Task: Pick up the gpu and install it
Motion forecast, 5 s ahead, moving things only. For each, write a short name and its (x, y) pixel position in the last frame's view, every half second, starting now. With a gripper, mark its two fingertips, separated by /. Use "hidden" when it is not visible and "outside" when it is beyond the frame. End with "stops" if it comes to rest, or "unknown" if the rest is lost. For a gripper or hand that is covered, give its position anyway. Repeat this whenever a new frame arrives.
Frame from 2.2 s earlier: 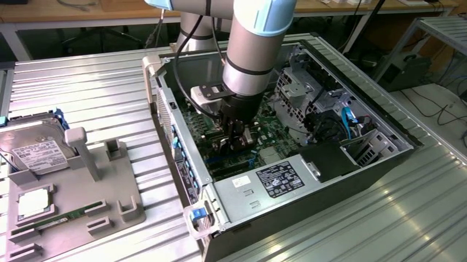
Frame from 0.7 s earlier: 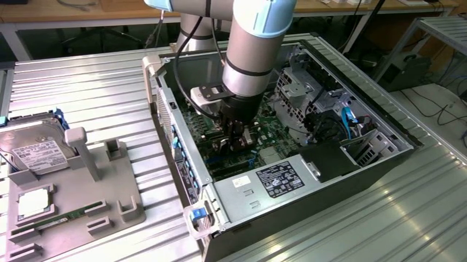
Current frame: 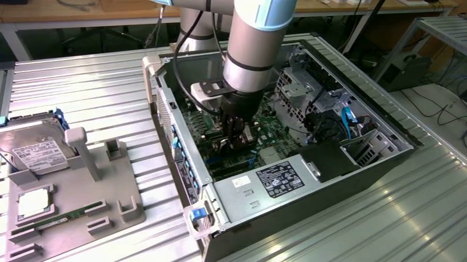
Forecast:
gripper: (226, 141)/(231, 150) (227, 136)/(232, 145) (228, 133)/(233, 142) (229, 130)/(234, 139) (231, 134)/(232, 136) (228, 136)/(228, 136) (213, 139)/(213, 139) (213, 138)/(213, 139) (207, 129)/(207, 129) stops

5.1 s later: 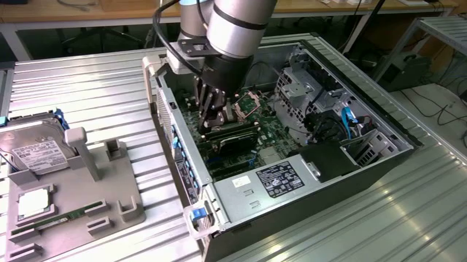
gripper: (202, 130)/(202, 130) (195, 131)/(195, 131) (196, 132)/(196, 132) (194, 130)/(194, 130) (193, 130)/(193, 131) (192, 131)/(192, 131) (192, 131)/(192, 132) (192, 132)/(192, 133) (191, 134)/(191, 134) (191, 137)/(191, 138) (191, 139)/(191, 139)

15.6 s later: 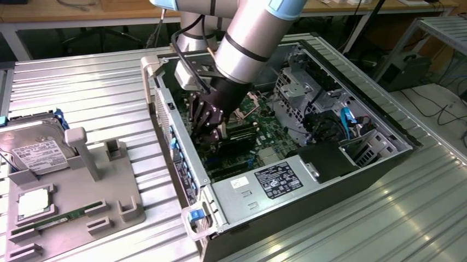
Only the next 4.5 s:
gripper: (193, 147)/(193, 148) (197, 147)/(197, 147) (198, 145)/(198, 145) (198, 140)/(198, 140) (191, 138)/(191, 139) (188, 138)/(188, 138) (191, 138)/(191, 138) (195, 137)/(195, 137) (203, 137)/(203, 137) (211, 136)/(211, 136)

